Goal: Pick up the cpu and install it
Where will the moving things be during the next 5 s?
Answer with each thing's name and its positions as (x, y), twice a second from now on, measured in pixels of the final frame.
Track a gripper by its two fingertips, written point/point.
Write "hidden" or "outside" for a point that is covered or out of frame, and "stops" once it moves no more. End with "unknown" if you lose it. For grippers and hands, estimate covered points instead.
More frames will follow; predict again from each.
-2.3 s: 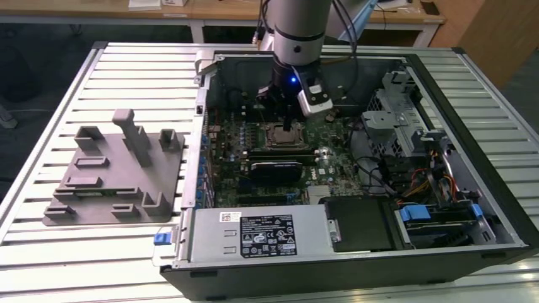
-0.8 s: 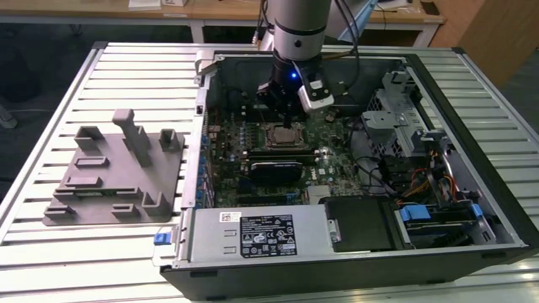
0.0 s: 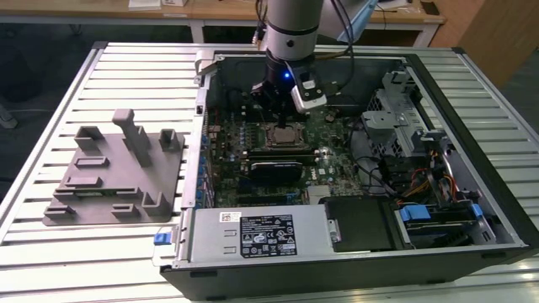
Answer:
gripper: (281, 129)/(281, 129) (276, 129)/(276, 129) (270, 129)/(270, 129) (263, 129)/(263, 129) (257, 129)/(256, 129) (253, 129)/(253, 129) (253, 124)/(252, 124) (252, 122)/(252, 122) (252, 122)/(252, 122) (251, 121)/(251, 121) (251, 117)/(250, 117)

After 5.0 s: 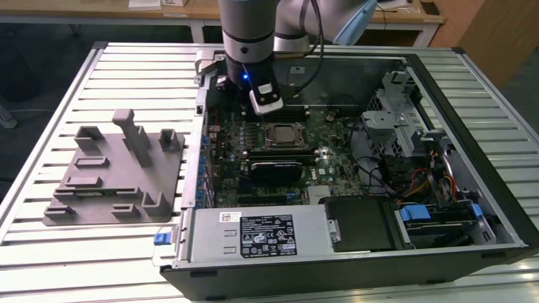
metal CPU socket lever: (260, 117) (261, 117) (263, 116) (264, 116) (265, 115) (271, 116) (276, 119) stops
gripper: (251, 117)/(250, 117) (250, 114)/(250, 114) (250, 113)/(250, 113) (253, 113)/(252, 113) (260, 113)/(260, 112) (268, 112)/(267, 112) (273, 113)/(272, 113) (273, 113)/(273, 113) stops

